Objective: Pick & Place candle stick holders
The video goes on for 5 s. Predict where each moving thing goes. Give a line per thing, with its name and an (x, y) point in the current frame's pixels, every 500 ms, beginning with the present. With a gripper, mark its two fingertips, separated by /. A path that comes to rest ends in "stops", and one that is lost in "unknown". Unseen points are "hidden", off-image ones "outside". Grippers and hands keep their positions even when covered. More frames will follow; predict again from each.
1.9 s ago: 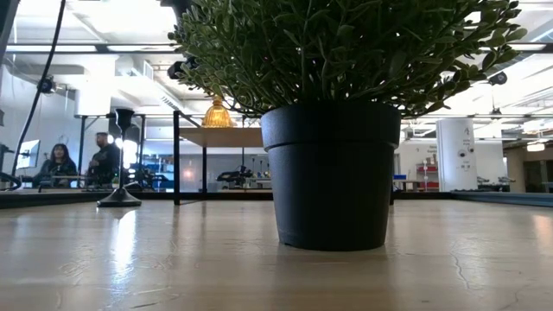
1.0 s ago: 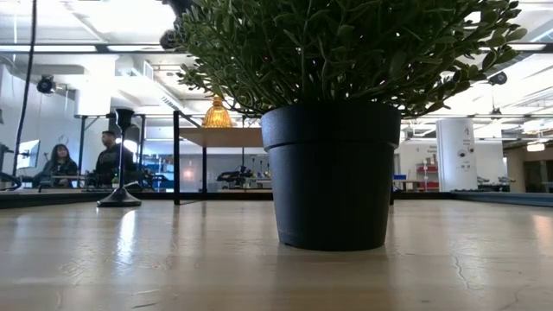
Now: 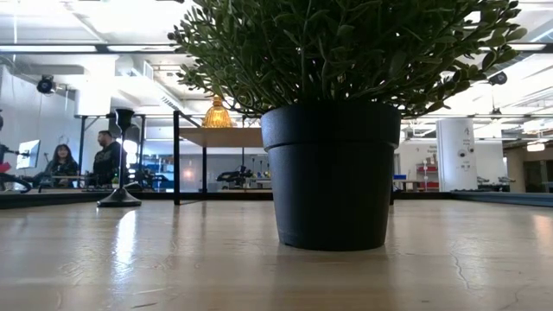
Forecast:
left gripper: (216, 7)/(206, 9) (203, 8)/(194, 11) (189, 8)/(182, 14) (179, 8)/(172, 16) (181, 6)/(174, 14) (181, 5)/(175, 13) (181, 6)/(175, 14) (181, 7)/(175, 16) (179, 10)/(173, 20) (179, 16)/(173, 23) (179, 19)/(174, 24)
right gripper: (346, 73)/(356, 73) (349, 89)/(359, 89) (352, 104)/(362, 104) (356, 120)/(367, 120) (367, 138)/(377, 140) (371, 144)/(381, 146) (365, 132)/(375, 133) (359, 117)/(369, 117) (352, 95)/(363, 95) (348, 79)/(359, 79) (347, 72)/(357, 72)

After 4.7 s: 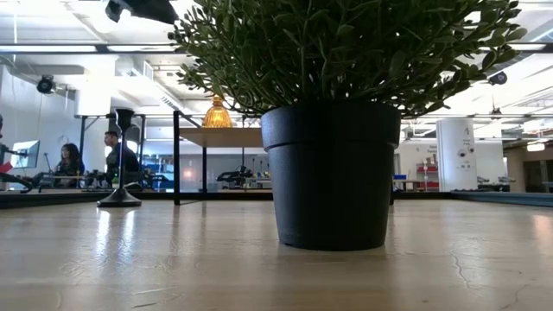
left gripper: (179, 19)/(174, 24) (179, 19)/(174, 24) (179, 18)/(174, 23) (179, 18)/(174, 23) (179, 18)/(174, 23) (179, 18)/(174, 23) (179, 18)/(174, 23) (179, 19)/(174, 24) (185, 26)/(179, 30) (209, 50)/(200, 51) (235, 75)/(225, 75)
right gripper: (347, 73)/(358, 73) (347, 72)/(357, 72) (346, 70)/(356, 70) (346, 69)/(356, 69) (346, 69)/(356, 69) (346, 69)/(356, 69) (346, 69)/(356, 69) (345, 69)/(355, 69) (340, 69)/(351, 69) (336, 70)/(347, 70) (333, 73)/(344, 73)

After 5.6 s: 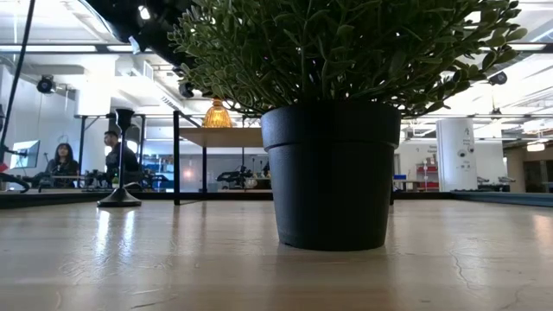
left gripper: (256, 101)/(245, 99) (256, 104)/(245, 102) (246, 93)/(236, 92) (235, 65)/(224, 66) (229, 34)/(219, 35) (227, 28)/(216, 29) (225, 28)/(215, 29) (225, 26)/(214, 28) (225, 22)/(214, 23) stops

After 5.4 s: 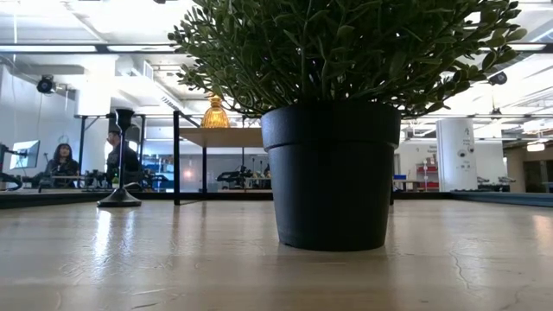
right gripper: (333, 73)/(343, 73) (333, 77)/(343, 77) (333, 80)/(343, 80) (332, 86)/(342, 86) (330, 91)/(341, 91) (329, 97)/(339, 97) (328, 101)/(339, 101) (328, 103)/(339, 103) (327, 103)/(338, 103) stops

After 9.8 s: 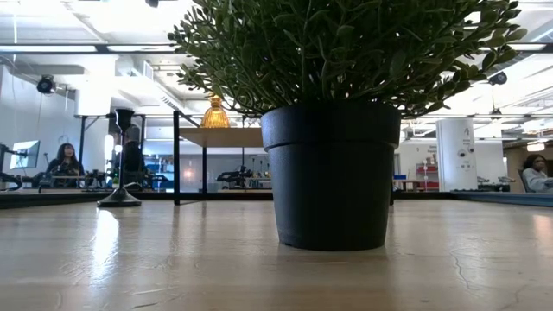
left gripper: (216, 24)/(206, 26) (213, 18)/(204, 21) (209, 10)/(200, 14) (172, 7)/(167, 11) (143, 34)/(139, 38) (117, 69)/(112, 73) (109, 87)/(105, 92) (107, 100)/(102, 107) (115, 124)/(107, 127) (126, 149)/(114, 149) (135, 170)/(119, 166)
right gripper: (333, 91)/(347, 91) (354, 83)/(370, 83) (380, 78)/(396, 78) (409, 89)/(425, 89) (418, 93)/(434, 93) (423, 96)/(438, 96) stops

